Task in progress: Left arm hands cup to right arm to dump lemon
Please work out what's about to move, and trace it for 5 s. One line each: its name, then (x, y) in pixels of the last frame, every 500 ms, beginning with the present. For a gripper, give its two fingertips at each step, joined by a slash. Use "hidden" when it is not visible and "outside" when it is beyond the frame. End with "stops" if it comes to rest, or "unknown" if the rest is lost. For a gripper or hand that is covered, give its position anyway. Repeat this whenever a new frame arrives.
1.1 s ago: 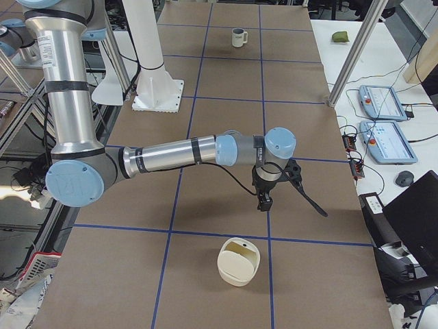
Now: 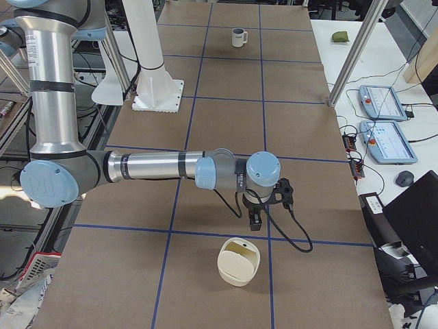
robot's right gripper: (250, 200)/(253, 225) (249, 206)/(252, 231) (251, 211)/(254, 236) (253, 210)/(255, 235) stops

